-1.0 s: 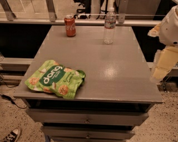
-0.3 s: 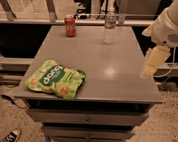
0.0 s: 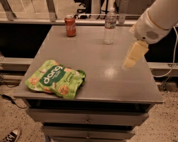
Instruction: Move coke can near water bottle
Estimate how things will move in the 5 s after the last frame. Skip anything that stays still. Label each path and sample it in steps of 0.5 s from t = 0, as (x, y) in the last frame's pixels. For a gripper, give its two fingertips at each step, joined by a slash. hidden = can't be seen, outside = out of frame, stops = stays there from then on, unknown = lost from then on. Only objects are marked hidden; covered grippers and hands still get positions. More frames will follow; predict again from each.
robot gripper: (125, 68)/(130, 31) (103, 58)/(114, 26) (94, 54)/(108, 25) (87, 52)/(103, 24) (75, 46)/(92, 23) (68, 41)/(85, 22) (65, 37)/(81, 21) (64, 33)/(78, 19) (63, 29)/(76, 17) (64, 27)/(74, 19) (65, 26)/(73, 21)

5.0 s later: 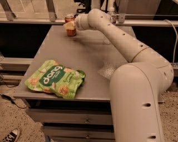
red coke can: (71, 26) (73, 25) (77, 25) (84, 27) (96, 31) (107, 36) (117, 38) (120, 38) (121, 37) (122, 35) (122, 35)
robot gripper: (65, 26)/(73, 21) (67, 26)/(75, 21) (72, 26)/(79, 20) (79, 27)/(85, 22) (90, 33)/(96, 26) (101, 39)/(106, 30) (111, 41)/(115, 32) (114, 41)/(118, 32) (116, 40)/(120, 31) (117, 38)/(121, 30) (117, 37)/(121, 29)

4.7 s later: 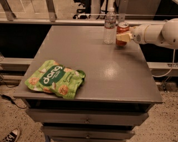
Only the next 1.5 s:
robot gripper: (117, 37)/(121, 29) (117, 37)/(121, 29) (115, 41)/(120, 28) (113, 44)/(119, 27)

